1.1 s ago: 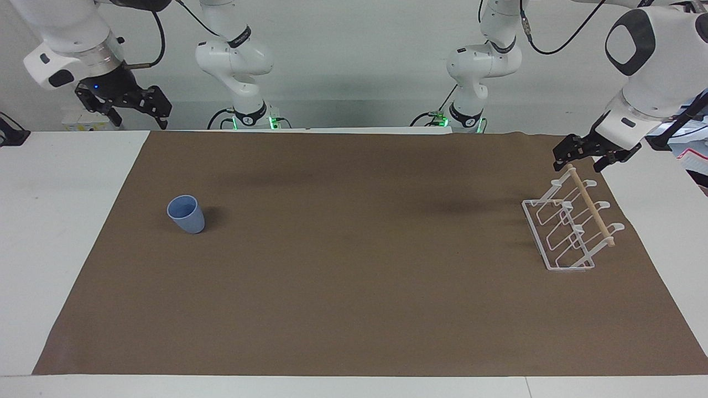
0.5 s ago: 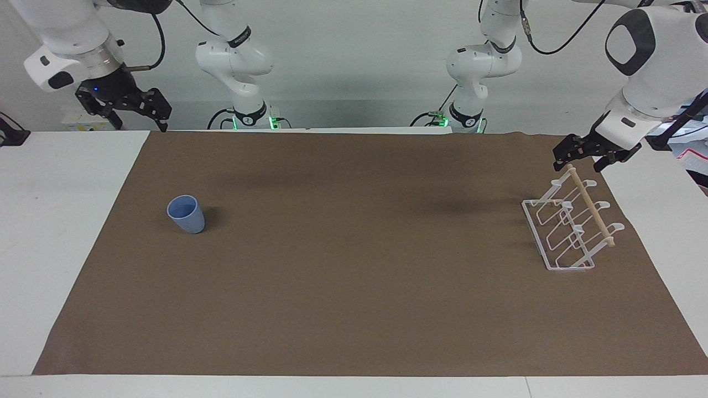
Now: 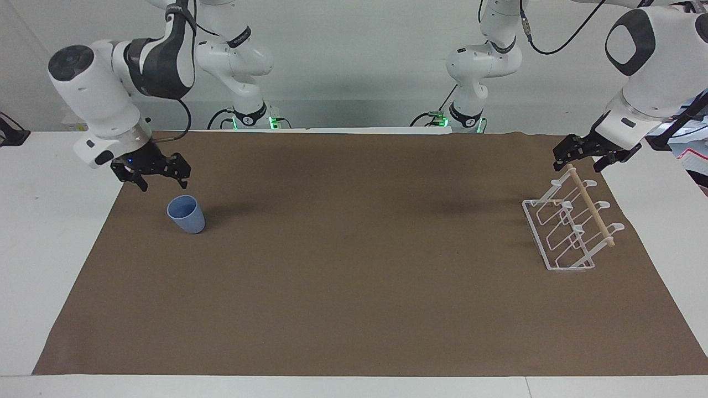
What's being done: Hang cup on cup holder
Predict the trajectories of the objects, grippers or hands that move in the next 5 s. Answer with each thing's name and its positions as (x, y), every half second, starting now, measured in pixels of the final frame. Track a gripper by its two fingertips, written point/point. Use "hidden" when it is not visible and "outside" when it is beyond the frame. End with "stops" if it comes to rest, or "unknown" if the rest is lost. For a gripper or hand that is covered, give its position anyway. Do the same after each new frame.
blue plastic cup: (186, 213) (186, 213) (187, 213) (200, 209) (257, 193) (349, 167) (410, 146) (427, 135) (428, 134) (428, 135) (434, 136)
robot's left gripper: (558, 170)/(595, 170) (558, 170)/(595, 170) (558, 170)/(595, 170) (558, 170)/(595, 170) (535, 169)/(571, 170) (474, 161)/(496, 146) (468, 164)/(469, 133) (473, 164)/(469, 132) (461, 154)/(458, 122) (434, 158)/(432, 127) (432, 157)/(430, 133)
robot's right gripper: (146, 185)/(184, 183) (150, 208)/(181, 202) (166, 218)/(187, 214) (179, 217)/(181, 216) (243, 201)/(244, 200) (341, 173)/(342, 172) (410, 146)/(410, 146) (419, 139)/(420, 138) stops

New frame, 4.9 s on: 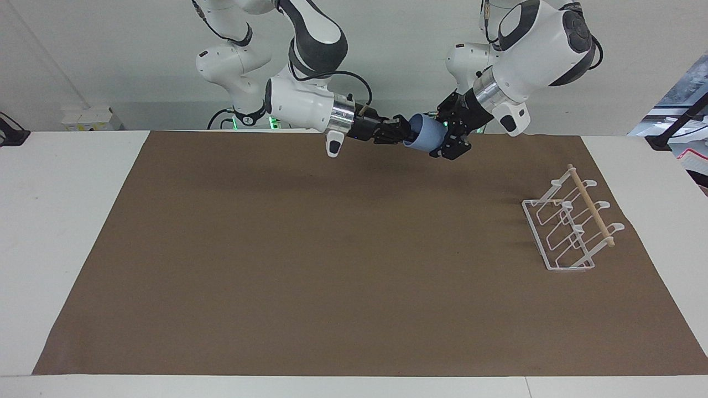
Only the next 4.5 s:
blue plastic cup: (428, 134) (455, 146) (499, 170) (568, 199) (605, 218) (594, 221) (574, 235) (565, 238) stops
robot's left gripper: (432, 157)/(430, 133) (449, 164)/(445, 140) (509, 190)/(506, 167) (571, 219)/(571, 192) (616, 236)/(608, 208) (609, 235)/(599, 208) (602, 247)/(591, 214) (612, 219)/(602, 184) (569, 191)/(590, 163) (545, 154)/(582, 145)
robot's right gripper: (420, 140)/(421, 139) (398, 155)/(410, 147) (285, 183)/(312, 173) (173, 170)/(209, 171) (129, 121)/(169, 124) (136, 125)/(177, 128) stops

